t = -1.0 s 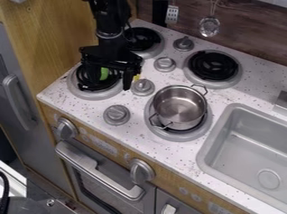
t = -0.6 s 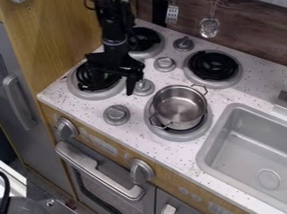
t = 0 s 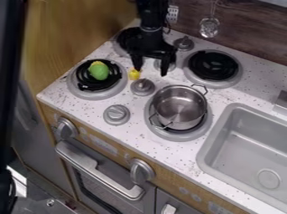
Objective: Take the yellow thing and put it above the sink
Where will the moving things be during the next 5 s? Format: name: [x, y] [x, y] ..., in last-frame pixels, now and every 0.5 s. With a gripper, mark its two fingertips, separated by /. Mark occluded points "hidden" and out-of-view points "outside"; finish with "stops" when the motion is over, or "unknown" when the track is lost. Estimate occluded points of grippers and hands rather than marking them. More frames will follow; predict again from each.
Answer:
yellow-handled toy knife: [136, 70] [136, 70] [136, 70] [136, 70] [136, 70] [144, 69] [150, 69] [169, 69] [187, 69] [200, 69] [212, 70]
black robot gripper: [138, 71]/[163, 76] [127, 65]/[152, 70] [117, 68]/[141, 70] [118, 70]/[142, 72] [119, 72]/[143, 74] [132, 79]/[155, 85] [141, 79]/[155, 83] [161, 79]/[174, 83] [180, 79]/[192, 83] [192, 78]/[206, 82] [203, 76]/[219, 81]

